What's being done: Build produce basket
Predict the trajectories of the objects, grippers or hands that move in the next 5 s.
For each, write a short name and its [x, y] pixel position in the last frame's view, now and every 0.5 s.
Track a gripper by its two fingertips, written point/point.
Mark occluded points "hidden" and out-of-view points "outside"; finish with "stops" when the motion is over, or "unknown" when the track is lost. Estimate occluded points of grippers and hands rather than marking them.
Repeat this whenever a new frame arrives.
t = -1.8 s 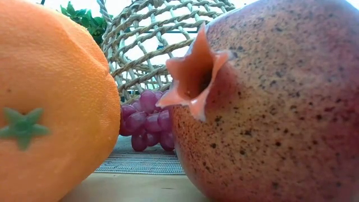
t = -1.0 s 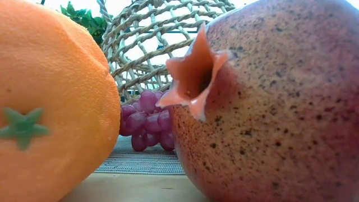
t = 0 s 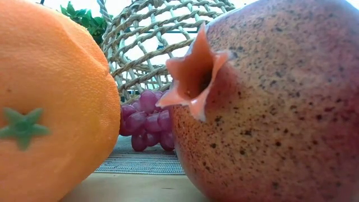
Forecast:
yellow-brown pear: hidden hidden hidden hidden [151, 67] [152, 84] [153, 90] hidden hidden hidden hidden
black robot gripper: outside outside outside outside [147, 67]/[164, 70] [148, 85]/[164, 84] [150, 87]/[168, 87] [150, 86]/[172, 86] outside outside outside

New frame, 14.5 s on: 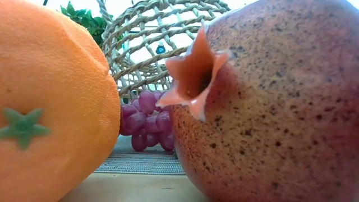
red-yellow apple: hidden hidden hidden hidden [154, 63] [157, 79] [160, 90] [161, 93] stops
black robot gripper: outside outside outside outside [132, 59]/[165, 65] [141, 72]/[170, 77] [145, 77]/[173, 84] [144, 77]/[176, 85] outside outside outside

